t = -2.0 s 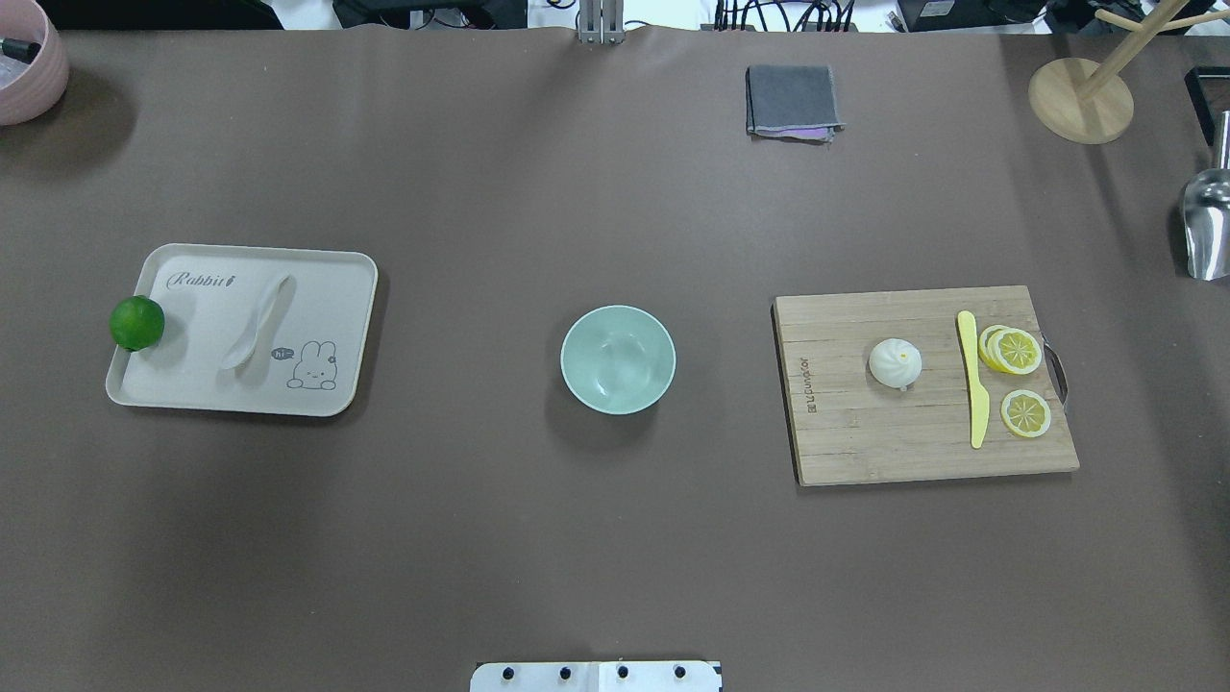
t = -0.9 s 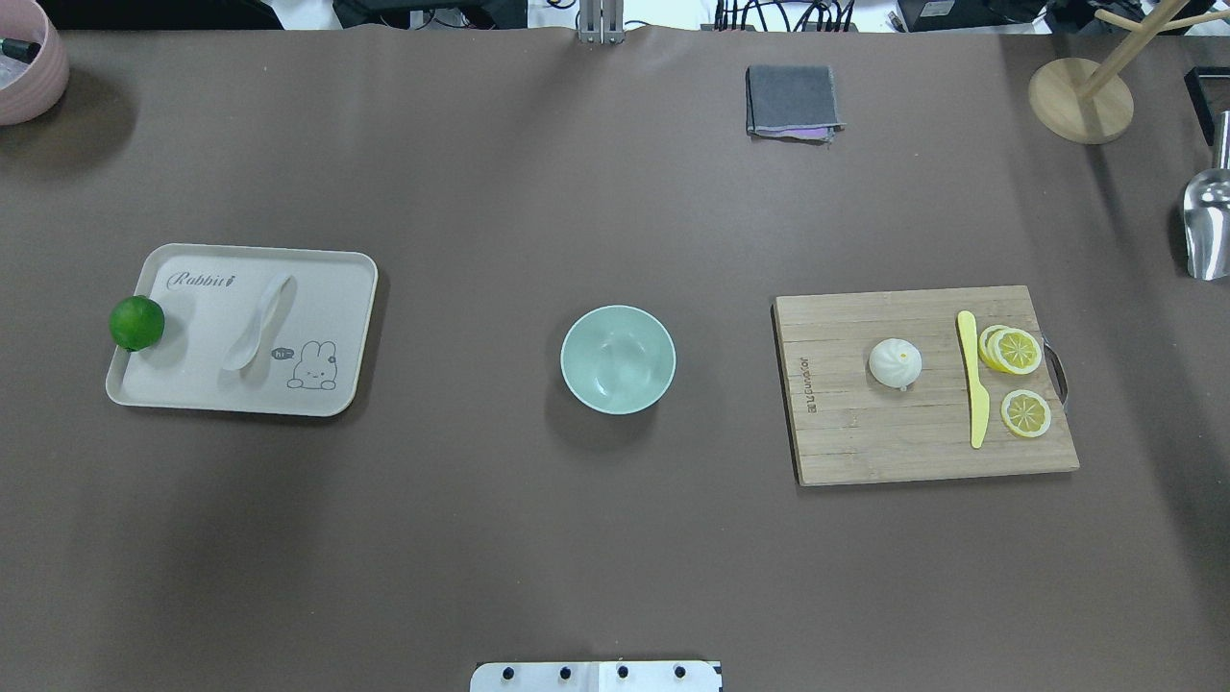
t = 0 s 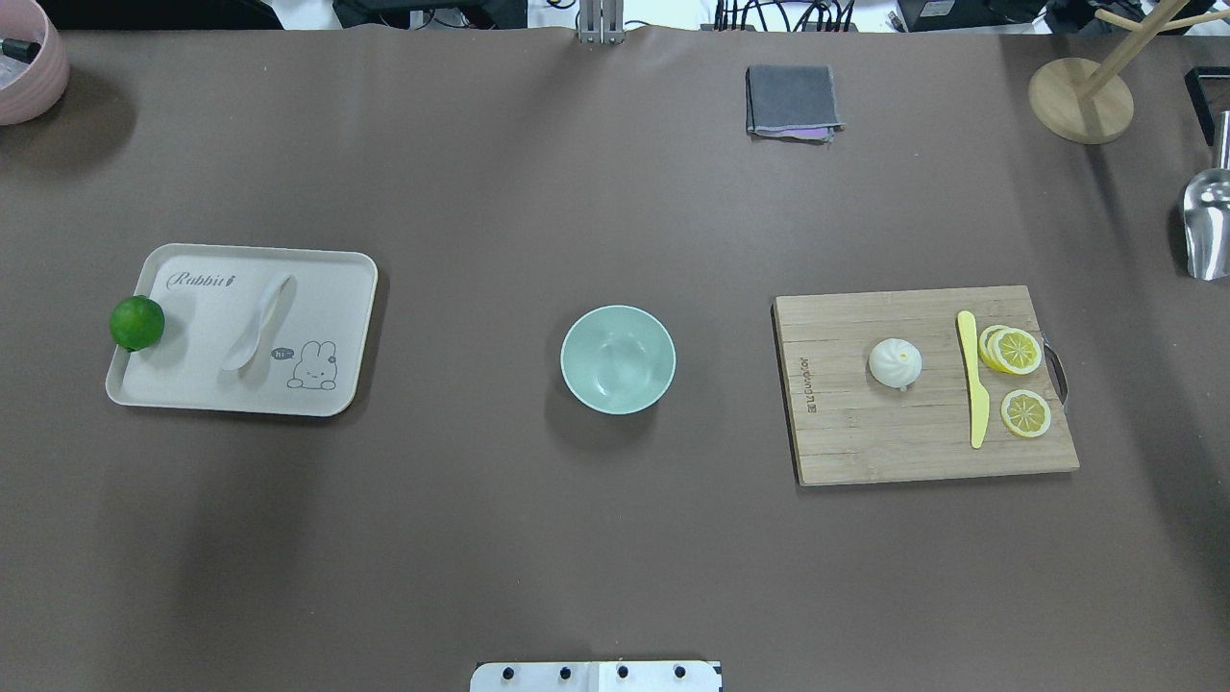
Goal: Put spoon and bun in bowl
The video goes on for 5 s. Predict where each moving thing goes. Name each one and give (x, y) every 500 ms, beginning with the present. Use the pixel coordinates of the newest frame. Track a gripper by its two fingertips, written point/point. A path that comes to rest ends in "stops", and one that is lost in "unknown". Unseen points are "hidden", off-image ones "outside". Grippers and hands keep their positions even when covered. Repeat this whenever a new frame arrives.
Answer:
white ceramic spoon: (256, 325) (256, 325) (256, 325) (256, 325) (256, 325) (280, 317) (314, 306) (349, 296) (425, 301) (508, 308) (558, 319)
white steamed bun: (896, 363) (896, 363) (896, 363) (896, 363) (896, 363) (896, 363) (896, 363) (896, 363) (896, 363) (896, 363) (867, 352)
robot's left gripper: outside outside (79, 254)/(140, 277) (200, 262)/(254, 286) (231, 293)/(274, 313) (244, 304)/(281, 322) (269, 313)/(279, 317) (334, 283)/(345, 286) (465, 293)/(478, 293) (532, 296)/(545, 296) (560, 286)/(573, 285)
robot's right gripper: outside (1225, 260)/outside (1128, 266)/(1189, 253) (1003, 285)/(1067, 273) (930, 321)/(993, 304) (915, 329)/(977, 311) (909, 332)/(971, 314) (880, 331)/(941, 312) (866, 346)/(924, 326) (874, 356)/(922, 339) (895, 361)/(903, 358)

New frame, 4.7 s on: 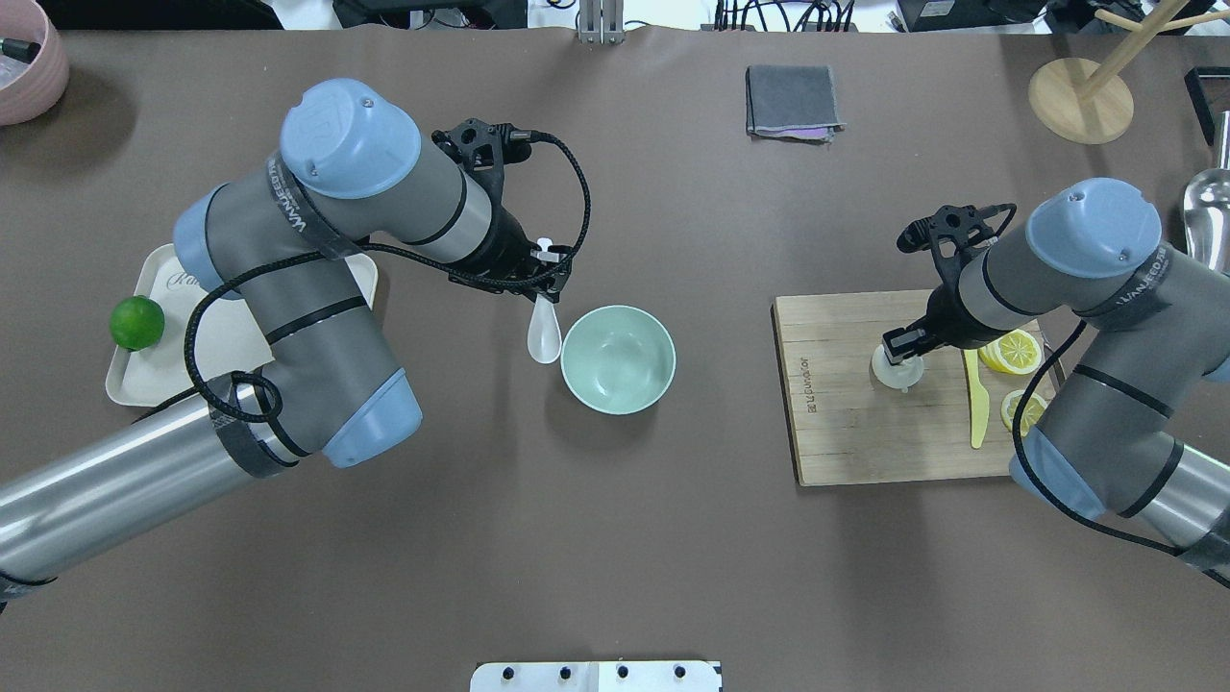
white ceramic spoon: (544, 311) (568, 325) (592, 338) (613, 350) (611, 348) stops
white steamed bun: (896, 363) (845, 344) (795, 324) (740, 310) (661, 331) (643, 350) (636, 358) stops
robot's left gripper: (541, 293)/(554, 292) (575, 287)/(589, 287) (599, 318)/(612, 317) (537, 322)/(605, 320) (340, 293)/(408, 287) (253, 298)/(320, 292) (223, 305)/(291, 298) (60, 305)/(131, 311) outside outside outside
robot's right gripper: (886, 358)/(915, 348) (885, 359)/(891, 357) (821, 325)/(826, 324) (742, 297)/(747, 297) (664, 319)/(669, 319) (623, 346)/(648, 347) (658, 334)/(725, 338) (869, 274)/(937, 272) (1136, 245)/(1200, 233) outside outside

